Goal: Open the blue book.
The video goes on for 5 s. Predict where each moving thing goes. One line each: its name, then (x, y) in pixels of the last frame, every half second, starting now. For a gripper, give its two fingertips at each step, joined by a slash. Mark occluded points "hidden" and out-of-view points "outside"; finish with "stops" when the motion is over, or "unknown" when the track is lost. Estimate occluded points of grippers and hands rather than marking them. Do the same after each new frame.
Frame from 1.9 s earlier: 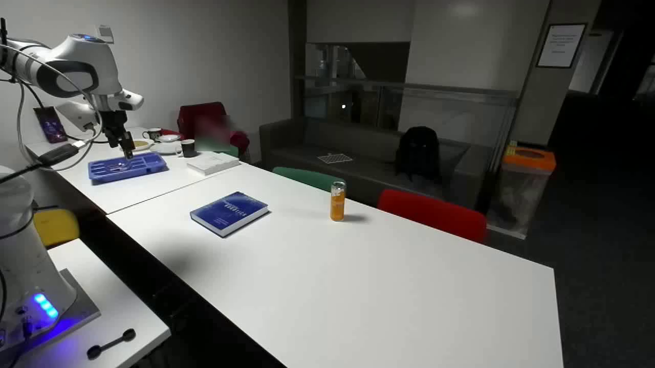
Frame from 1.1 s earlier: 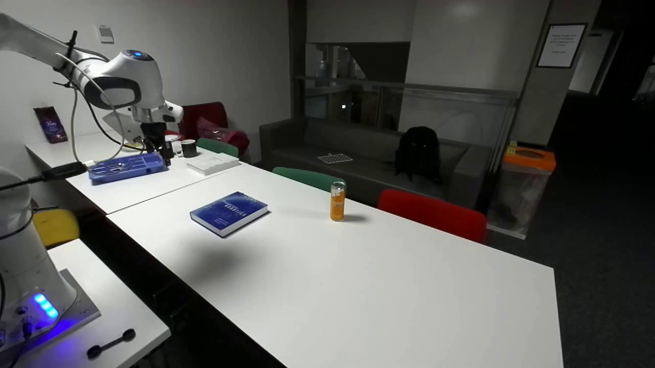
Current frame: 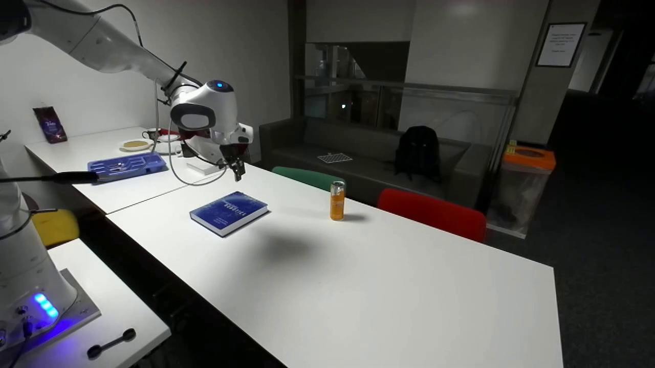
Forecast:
gripper: (238, 181)/(223, 170) (236, 181)/(221, 169) (245, 192)/(232, 179) (249, 200)/(237, 185) (249, 201)/(236, 186) (241, 214)/(228, 199) (246, 219)/(233, 204) (247, 219)/(235, 204) (246, 220)/(234, 205) (243, 219)/(232, 204) (241, 218)/(230, 201)

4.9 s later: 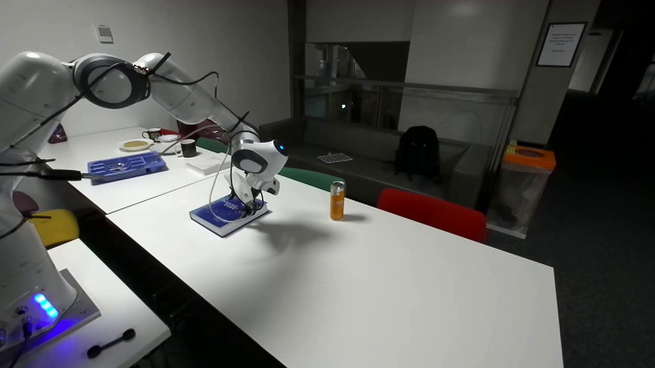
blue hardcover book: (229, 214) (228, 214) (228, 213) (228, 211) (227, 207) (224, 201) (221, 198) stops
gripper: (241, 218)/(230, 201) (241, 217)/(230, 199) (241, 211)/(232, 194) (240, 201)/(231, 185) (236, 187)/(227, 172) (224, 181)/(218, 165) (217, 176)/(212, 161) (214, 174)/(208, 159) (199, 177)/(193, 163) (194, 178)/(188, 165) (190, 177)/(184, 164)

